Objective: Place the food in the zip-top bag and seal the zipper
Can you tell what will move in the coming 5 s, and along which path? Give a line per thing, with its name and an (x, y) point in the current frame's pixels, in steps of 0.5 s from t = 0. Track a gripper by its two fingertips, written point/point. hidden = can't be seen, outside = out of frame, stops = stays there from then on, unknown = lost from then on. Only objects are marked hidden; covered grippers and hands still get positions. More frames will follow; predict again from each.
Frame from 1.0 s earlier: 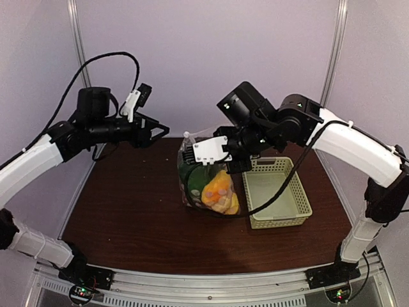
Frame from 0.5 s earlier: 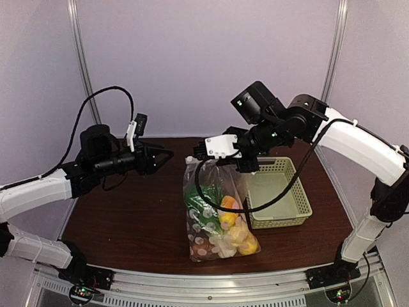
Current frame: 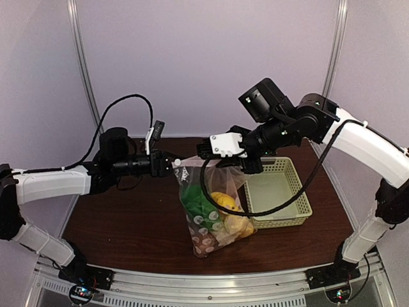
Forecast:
clear zip-top bag filled with toy food: (213, 203) (211, 205) (212, 205) (214, 205) (212, 203) (193, 191) (194, 191) (195, 191) (195, 191) (194, 191) (190, 191)
robot's left gripper: (182, 159)/(188, 161) (166, 170)/(169, 173) (177, 174)/(180, 180) (182, 172)/(184, 175) (185, 172)/(185, 172) (176, 157)/(176, 157) (181, 158)/(181, 158) (176, 160)/(176, 160) (178, 161)/(178, 161) (177, 158)/(177, 158) (169, 157)/(169, 157)
robot's right gripper: (218, 165)/(218, 164) (218, 166)/(218, 165) (218, 167)/(218, 165) (218, 168)/(218, 166) (218, 170)/(218, 168) (231, 174)/(229, 160) (201, 155)/(200, 136) (181, 152)/(182, 137) (173, 155)/(173, 147) (174, 153)/(174, 151) (179, 154)/(179, 152)

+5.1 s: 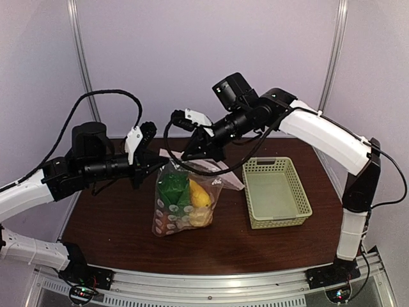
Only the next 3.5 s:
clear zip-top bag filled with toy food: (189, 191) (190, 191) (190, 191) (190, 191) (191, 182) (192, 167) (191, 196) (188, 212)
robot's left gripper: (167, 159)/(167, 159) (164, 158)/(164, 158) (163, 157)/(163, 157) (162, 157)/(162, 157) (163, 150)/(163, 150) (168, 118)/(168, 118) (141, 138)/(156, 147) (144, 115)/(168, 124)
robot's right gripper: (185, 157)/(185, 156) (211, 161)/(211, 159) (228, 165)/(228, 164) (242, 168)/(242, 167) (240, 160)/(240, 158) (229, 128)/(229, 127) (231, 184)/(230, 172) (282, 124)/(296, 117)

